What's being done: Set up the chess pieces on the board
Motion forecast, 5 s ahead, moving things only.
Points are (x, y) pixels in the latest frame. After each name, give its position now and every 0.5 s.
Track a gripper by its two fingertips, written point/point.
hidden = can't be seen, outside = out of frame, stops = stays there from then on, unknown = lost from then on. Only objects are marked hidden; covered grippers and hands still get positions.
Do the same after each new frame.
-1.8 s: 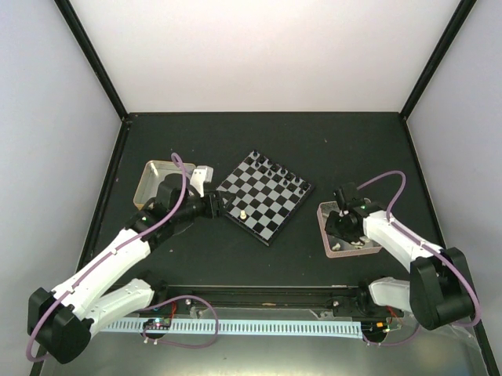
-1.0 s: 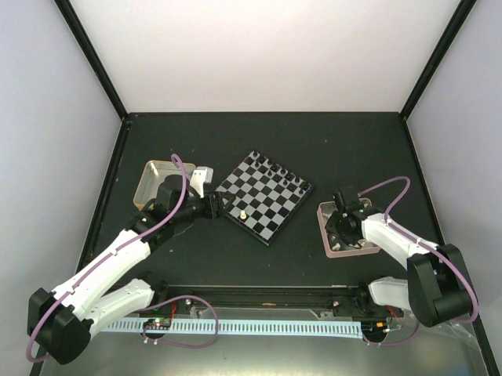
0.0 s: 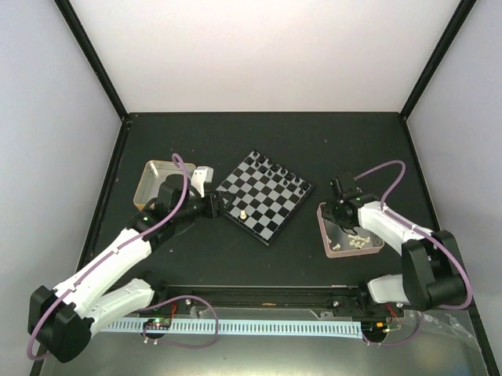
white chess piece: hidden hidden hidden hidden hidden hidden hidden hidden hidden (300, 197) (285, 209)
left gripper: (235, 195)/(234, 208) (237, 195)/(235, 207) (237, 195)/(236, 207) (236, 194)/(235, 207) (236, 196)/(235, 208) (236, 197)/(235, 208) (236, 197)/(235, 208) (237, 197)/(235, 209) (247, 197)/(245, 208) (271, 195)/(269, 204) (286, 202)/(284, 208)
right gripper: (325, 218)/(329, 210) (326, 216)/(331, 209) (327, 216)/(332, 208) (326, 217)/(330, 210) (327, 220)/(331, 213) (328, 219)/(331, 214) (328, 219)/(331, 215) (328, 217)/(330, 214) (320, 211)/(322, 208) (301, 202)/(302, 198) (285, 213)/(286, 209)

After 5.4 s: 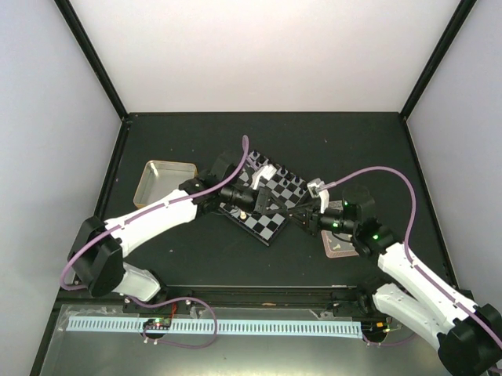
white chess piece: (285, 210) (269, 202) hidden hidden hidden hidden hidden (229, 206) stops
left gripper: (287, 208)/(285, 211) (268, 199)/(268, 203) (234, 202)/(233, 207) (231, 204)/(229, 208) (231, 204)/(228, 208) (231, 203)/(228, 208) (231, 199)/(227, 208) (227, 186)/(225, 201) (229, 185)/(226, 200) (237, 188)/(234, 202) (259, 191)/(256, 202)
right gripper: (285, 214)/(286, 209) (288, 217)/(294, 204) (296, 219)/(296, 208) (296, 218)/(296, 207) (295, 218)/(295, 207) (298, 216)/(298, 204) (318, 211)/(321, 198) (341, 218)/(347, 207) (337, 221)/(342, 214) (326, 218)/(329, 215) (300, 214)/(302, 210)

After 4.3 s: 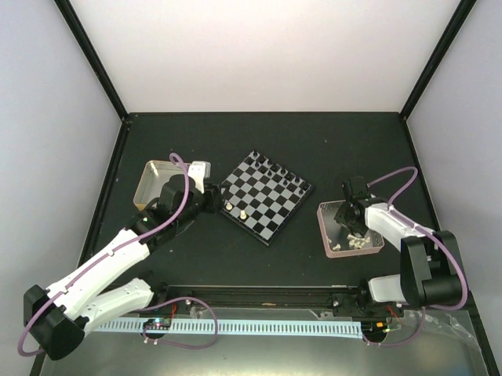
white chess piece: hidden hidden (278, 204) (275, 209) (271, 206) (257, 204) hidden hidden hidden hidden hidden
left gripper: (229, 186)/(227, 201) (251, 190)/(249, 202) (273, 194)/(271, 203) (280, 203)/(277, 207) (274, 198)/(272, 201) (258, 198)/(255, 202) (255, 216)/(252, 219) stops
right gripper: (336, 220)/(339, 216) (309, 216)/(312, 212) (283, 211)/(285, 207) (275, 215)/(277, 210) (276, 217)/(280, 201) (291, 205)/(295, 193) (311, 208)/(312, 190) (314, 208)/(314, 190) (314, 209)/(315, 190) (314, 210)/(314, 191) (309, 210)/(309, 194)

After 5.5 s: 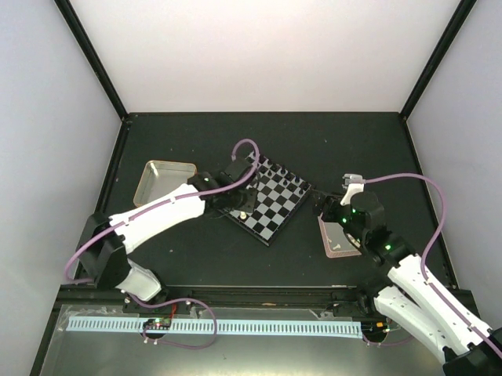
left gripper: (248, 205)/(246, 209) (241, 207)/(238, 210) (237, 208)/(234, 211) (237, 208)/(234, 211) (237, 208)/(234, 211) (238, 202)/(233, 210) (236, 184)/(233, 198) (235, 183)/(231, 197) (235, 183)/(232, 197) (237, 184)/(234, 198) (249, 190)/(246, 202)
right gripper: (314, 209)/(313, 190) (313, 210)/(312, 191) (313, 210)/(311, 192) (313, 210)/(311, 192) (313, 210)/(311, 192) (318, 211)/(320, 194) (342, 214)/(349, 202) (346, 213)/(352, 205) (344, 213)/(350, 206) (344, 211)/(346, 207) (333, 207)/(335, 203)

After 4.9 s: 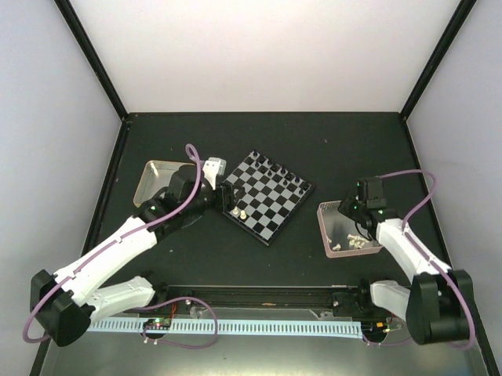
white pawn: hidden (301, 190) (286, 203) (280, 208) (265, 199) hidden hidden hidden hidden hidden (221, 190)
left gripper: (245, 190)/(242, 203) (277, 192)/(275, 199) (281, 200)/(279, 205) (283, 205)/(281, 208) (267, 194)/(266, 199) (236, 181)/(233, 185) (225, 183)/(222, 186) (223, 188)/(220, 190) (223, 189)/(220, 191) (225, 184)/(219, 189) (223, 168)/(219, 182)
right gripper: (339, 208)/(340, 205) (300, 196)/(301, 193) (285, 207)/(287, 203) (278, 212)/(281, 208) (280, 209)/(287, 200) (286, 208)/(295, 197) (286, 207)/(296, 197) (285, 206)/(295, 196) (285, 206)/(295, 196) (300, 199)/(306, 187) (338, 205)/(346, 197)

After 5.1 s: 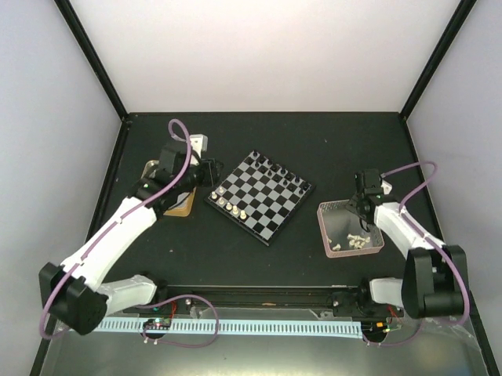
left gripper: (223, 165)/(220, 180) (220, 166)/(217, 182) (221, 166)/(218, 182) (222, 167)/(219, 182) (223, 168)/(220, 183) (222, 168)/(219, 183) (216, 167)/(213, 183) (204, 165)/(200, 183) stops
right gripper: (346, 207)/(354, 199) (348, 204)/(356, 199) (349, 205)/(356, 200) (345, 205)/(352, 200) (339, 212)/(345, 206) (335, 209)/(338, 205) (313, 206)/(316, 203) (262, 229)/(264, 225) (254, 231)/(256, 227) (253, 228)/(255, 225) (252, 227)/(254, 224)

